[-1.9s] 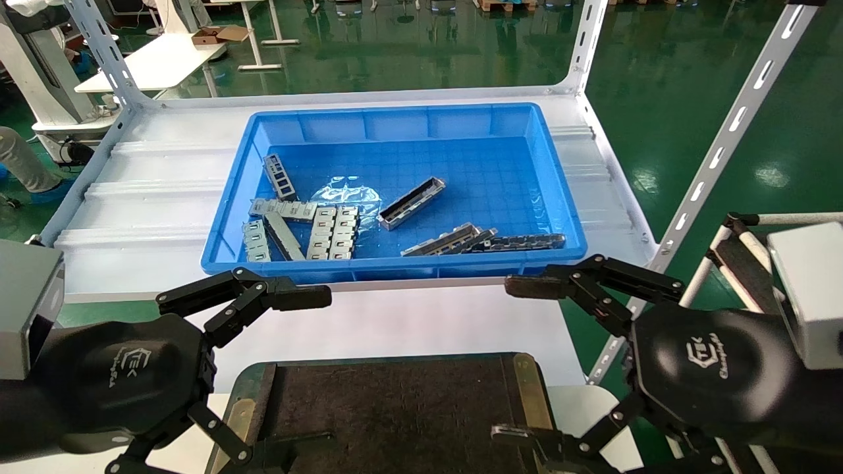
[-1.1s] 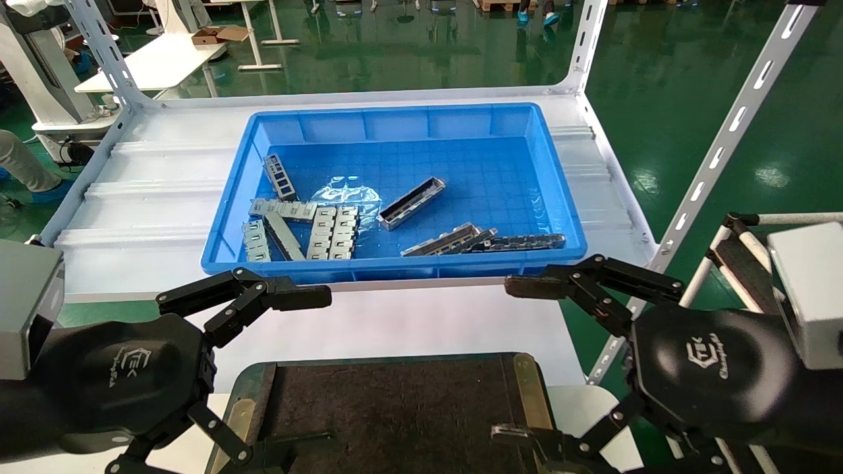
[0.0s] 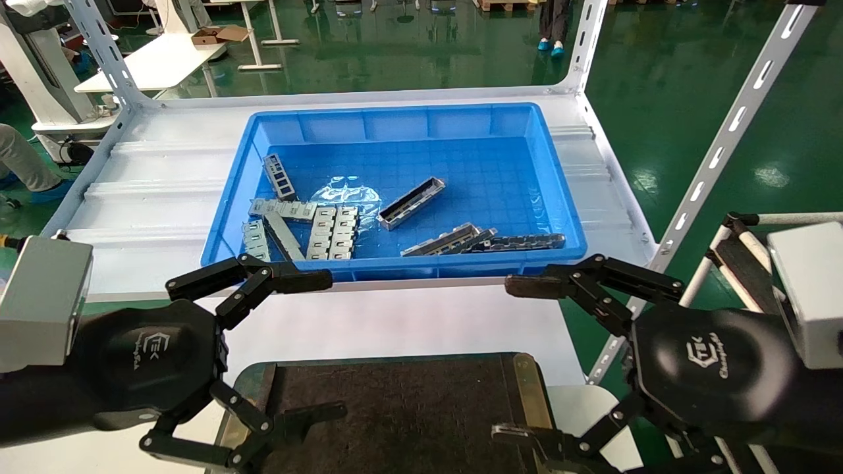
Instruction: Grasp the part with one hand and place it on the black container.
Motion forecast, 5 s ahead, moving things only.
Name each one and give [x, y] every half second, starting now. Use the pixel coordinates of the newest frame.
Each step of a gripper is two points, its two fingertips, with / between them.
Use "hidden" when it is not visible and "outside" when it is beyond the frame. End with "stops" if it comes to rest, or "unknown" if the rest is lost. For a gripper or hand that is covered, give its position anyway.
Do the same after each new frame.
metal rectangular part: [411, 203] [411, 203] [411, 203] [411, 203] [411, 203] [411, 203] [410, 203] [400, 197] [400, 173] [417, 163] [443, 225]
robot's left gripper: [301, 388]/[296, 283] [341, 292]/[320, 222] [380, 219]/[351, 170] [403, 203]/[372, 165] [404, 211]/[373, 177] [401, 215]/[371, 185] [394, 215]/[373, 195] [388, 209]/[378, 200] [385, 184]/[376, 176] [397, 174]/[389, 165] [410, 221]/[403, 209]
robot's right gripper: [511, 414]/[517, 300] [511, 414]/[517, 300] [511, 414]/[517, 300] [511, 414]/[517, 300] [511, 414]/[517, 300] [508, 408]/[514, 303] [497, 387]/[502, 317] [491, 362]/[494, 336] [491, 352]/[492, 346] stops

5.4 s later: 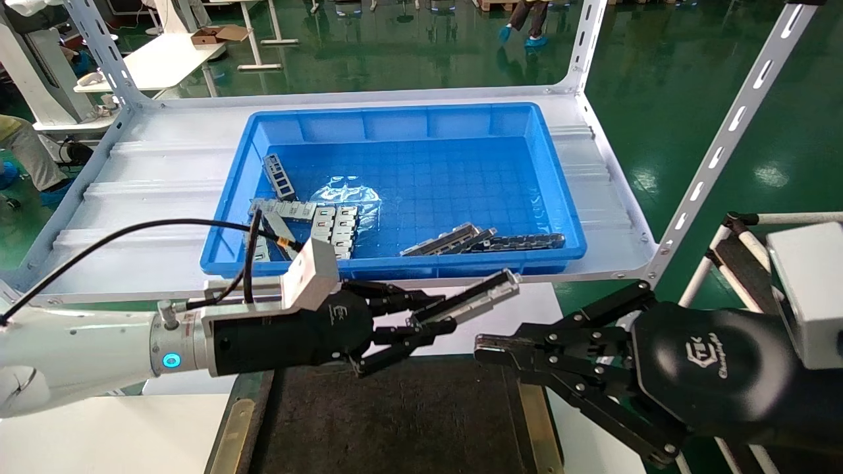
metal rectangular part: [465, 303] [455, 379] [449, 389] [444, 384] [438, 379] [432, 381] [425, 390] [416, 396] [405, 401] [395, 406] [386, 412]
black tray: [387, 421] [387, 421] [387, 421] [387, 421] [387, 421] [387, 421] [387, 421] [387, 421] [387, 421] [381, 424] [370, 428]
robot's left gripper: [426, 307]/[421, 293] [428, 398]/[421, 385] [429, 419]/[420, 410] [431, 413]/[421, 407] [431, 400]/[420, 396] [425, 402]/[415, 399] [420, 411]/[410, 410] [415, 420]/[404, 420] [404, 421]/[393, 422] [392, 431]/[380, 434] [394, 451]/[370, 454]
robot's right gripper: [491, 352]/[492, 346] [491, 352]/[492, 346] [491, 352]/[492, 346] [491, 352]/[492, 346] [491, 352]/[492, 346] [491, 352]/[492, 346] [491, 352]/[492, 346] [491, 352]/[492, 346] [491, 352]/[492, 346] [491, 355]/[492, 343] [493, 373]/[497, 327]

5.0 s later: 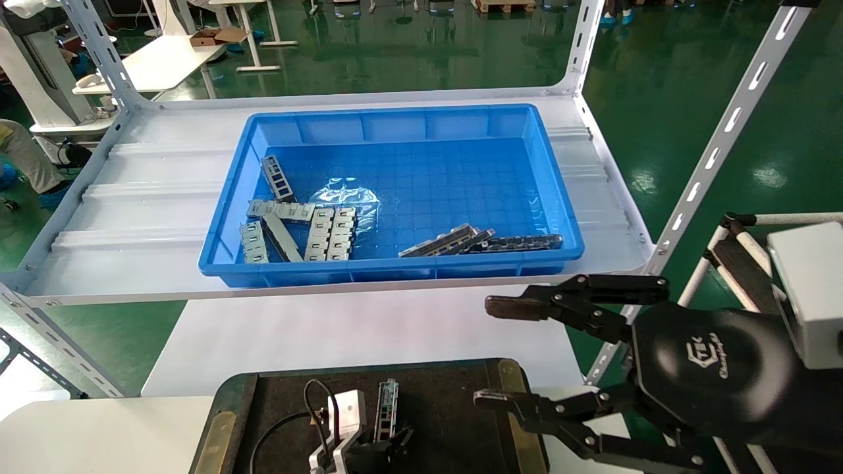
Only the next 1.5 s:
robot's left gripper: [394, 451]/[370, 454] [416, 425]/[377, 429] [416, 419]/[372, 417] [401, 406]/[360, 390]
robot's right gripper: [493, 373]/[497, 327] [503, 399]/[509, 309] [511, 413]/[517, 300] [511, 414]/[517, 300]

